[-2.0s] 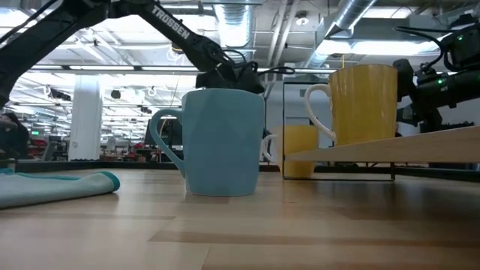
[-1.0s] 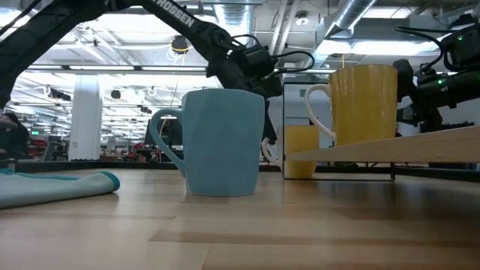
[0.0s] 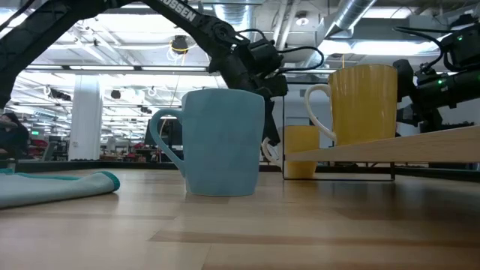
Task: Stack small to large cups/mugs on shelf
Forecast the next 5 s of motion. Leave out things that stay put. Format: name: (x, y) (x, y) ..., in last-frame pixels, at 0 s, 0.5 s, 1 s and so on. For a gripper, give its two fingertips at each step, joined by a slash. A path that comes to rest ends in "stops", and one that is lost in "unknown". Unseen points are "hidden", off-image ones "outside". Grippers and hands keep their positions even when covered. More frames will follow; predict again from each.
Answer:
yellow and white two-tone mug: (295, 151) (296, 151) (297, 151) (299, 151) (304, 151) (306, 151) (307, 151) (305, 151) (298, 147) (282, 123) (280, 76)
robot's left gripper: (275, 146)/(277, 144) (274, 158)/(276, 158) (278, 153)/(280, 153) (278, 154)/(280, 153) (283, 142)/(285, 141) (287, 146)/(289, 145) (287, 148)/(289, 147) (287, 148)/(288, 148) (278, 144)/(278, 144) (260, 117)/(261, 117) (257, 72)/(258, 71)

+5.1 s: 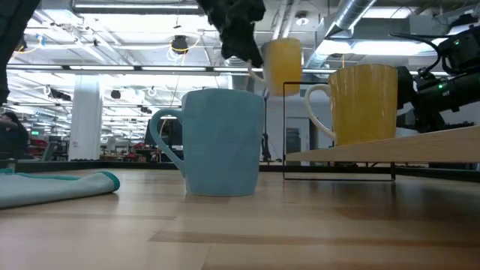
yellow and white two-tone mug: (280, 67) (290, 53) (288, 48) hidden hidden hidden (396, 45) (413, 78) (410, 81) (415, 86) (410, 88)
robot's left gripper: (260, 67)/(261, 65) (270, 52)/(271, 52) (268, 46)/(270, 46) outside outside outside (353, 42)/(356, 37) (365, 76)/(369, 73) (365, 80)/(369, 76) (367, 84)/(372, 80) (375, 92)/(379, 88)

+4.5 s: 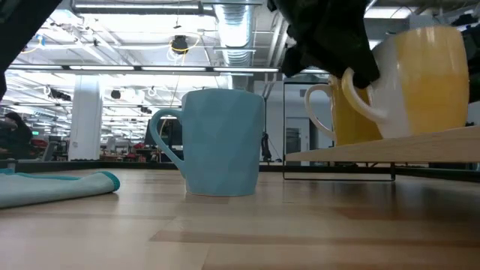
yellow and white two-tone mug: (415, 86) (410, 88) (406, 90) (409, 89) (413, 87) stops
light blue mug: (216, 142) (216, 142) (216, 142) (216, 142) (216, 142) (216, 142) (216, 142) (216, 142) (213, 142) (201, 142) (194, 143)
robot's left gripper: (367, 84)/(372, 80) (375, 92)/(379, 88) (355, 93)/(360, 89) (361, 90)/(365, 86) (365, 88)/(370, 83) (365, 88)/(370, 83) (358, 93)/(368, 84) (347, 100)/(361, 88) (327, 110)/(346, 92) (252, 125)/(255, 123) (261, 93)/(269, 89)

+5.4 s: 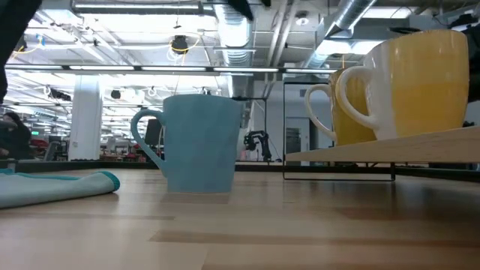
robot's left gripper: (252, 25)/(267, 13) outside outside outside (209, 30)/(212, 10) (188, 69)/(190, 49) (167, 80)/(165, 59) (156, 104)/(151, 85) (150, 107)/(142, 88) (157, 146)/(154, 133) (165, 143)/(166, 132)

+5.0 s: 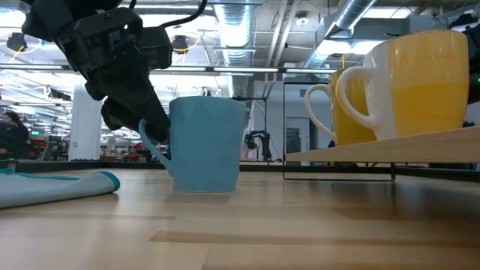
light blue mug: (200, 143) (201, 143) (205, 136) (219, 109) (231, 85) hidden hidden hidden (431, 2) (459, 19) (471, 38)
robot's left gripper: (165, 143)/(166, 132) (165, 141)/(165, 137) (167, 140)/(167, 137) (184, 119)/(184, 117) (203, 65)/(203, 62) outside outside outside outside outside (468, 6)/outside
robot's right gripper: (377, 121)/(388, 130) (377, 121)/(388, 130) (377, 121)/(388, 130) (377, 121)/(388, 130) (377, 121)/(388, 130) (377, 121)/(388, 130) (377, 121)/(388, 130) (377, 135)/(389, 144) stops

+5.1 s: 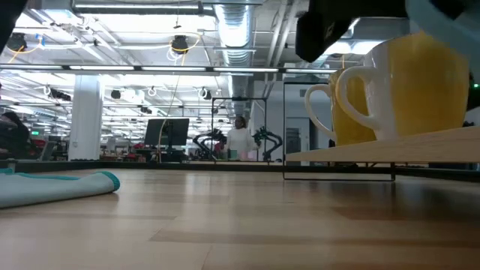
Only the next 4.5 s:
light blue mug: (473, 41) (467, 54) (466, 56) (474, 52) stops
robot's left gripper: (469, 3)/outside (450, 24)/(459, 14) (447, 28)/(455, 18) (475, 35)/outside (468, 42)/outside (469, 36)/outside (443, 50)/outside (408, 75)/(435, 35) (281, 62)/(287, 48) (252, 26)/(254, 21)
robot's right gripper: (376, 136)/(388, 145) (376, 136)/(388, 145) (376, 136)/(388, 145) (376, 136)/(388, 145) (376, 136)/(388, 145) (377, 136)/(388, 145) (376, 136)/(388, 145) (377, 136)/(388, 145) (377, 136)/(388, 145) (369, 93)/(378, 103)

